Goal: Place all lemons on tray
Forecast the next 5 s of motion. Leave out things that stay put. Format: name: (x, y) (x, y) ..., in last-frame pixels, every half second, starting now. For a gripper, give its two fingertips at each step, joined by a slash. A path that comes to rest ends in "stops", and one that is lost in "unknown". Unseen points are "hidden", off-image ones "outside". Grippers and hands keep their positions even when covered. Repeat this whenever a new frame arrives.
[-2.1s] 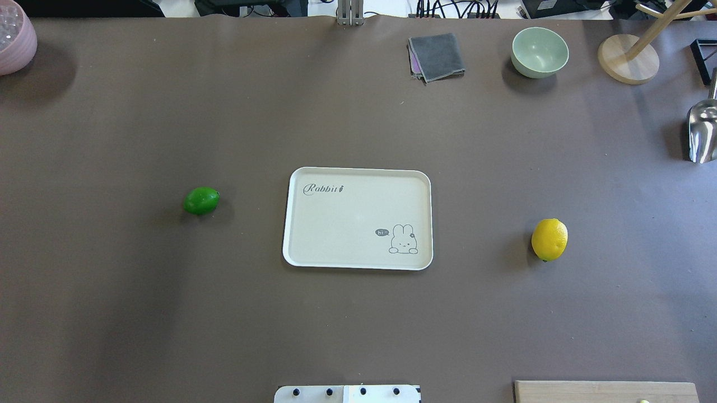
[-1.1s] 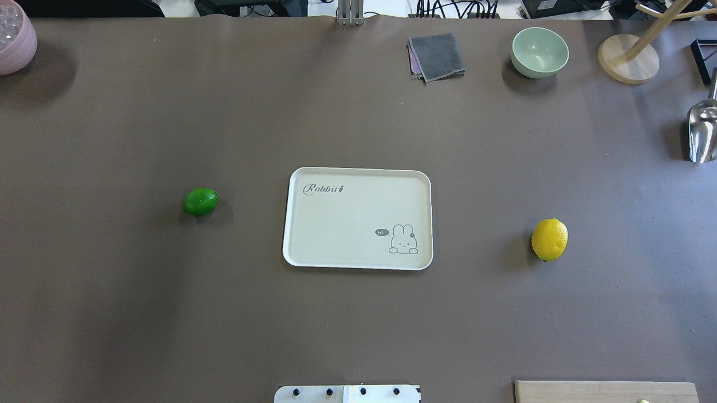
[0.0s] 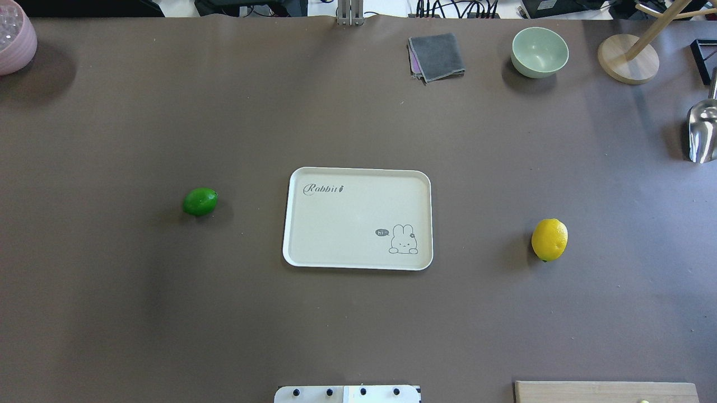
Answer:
green lime: (201, 201) (201, 201) (201, 201) (201, 201) (201, 201) (230, 201) (270, 202) (309, 203) (341, 214) (371, 227) (393, 237)
robot's left gripper: outside (57, 119)/(81, 149) (138, 165)/(155, 196) (179, 184)/(196, 215) (196, 188)/(214, 216) (205, 196)/(214, 211) (241, 192)/(254, 204) (306, 199)/(323, 208) (294, 179)/(327, 193) (233, 151)/(262, 168) (220, 147)/(249, 165)
robot's right gripper: outside (689, 167)/outside (636, 184)/(678, 175) (630, 187)/(671, 178) (630, 188)/(671, 179) (630, 188)/(671, 179) (630, 188)/(671, 178) (630, 187)/(671, 178) (624, 189)/(666, 178) (588, 214)/(631, 205) (544, 233)/(588, 239)

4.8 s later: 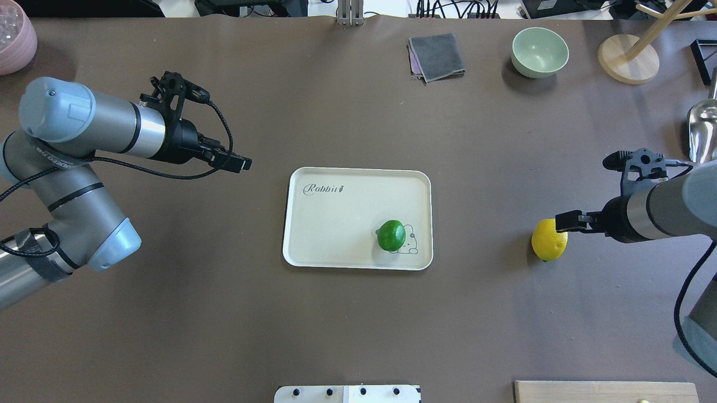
yellow lemon: (549, 240) (549, 240) (549, 240) (547, 239) (529, 228) (484, 210) (424, 193) (402, 195) stops
robot's left gripper: (221, 148)/(250, 165) (220, 147)/(248, 164) (219, 147)/(248, 165) (219, 148)/(248, 165) (219, 149)/(248, 166) (219, 149)/(248, 166) (219, 149)/(248, 166) (220, 150)/(248, 167) (219, 150)/(248, 168) (181, 139)/(208, 161) (54, 97)/(78, 121)
robot's right gripper: (560, 227)/(604, 230) (531, 241)/(574, 248) (533, 245)/(576, 251) (525, 238)/(566, 244) (521, 231)/(550, 235) (471, 209)/(500, 214) (407, 190)/(436, 195) (387, 174)/(429, 181) (457, 154)/(502, 153) (616, 147)/(657, 132) outside

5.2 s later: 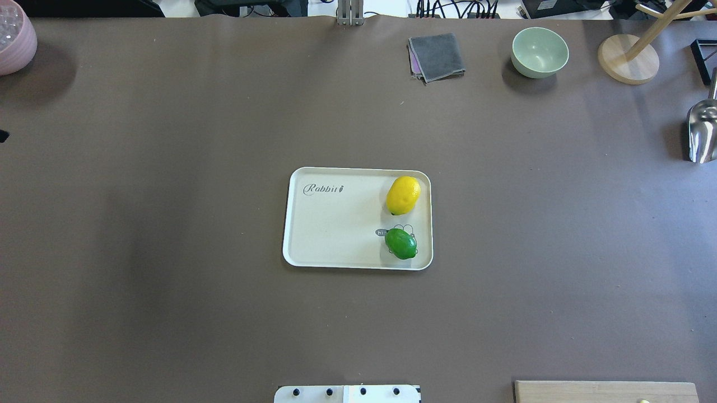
robot's left gripper: outside/(10, 135) outside outside outside outside outside stops

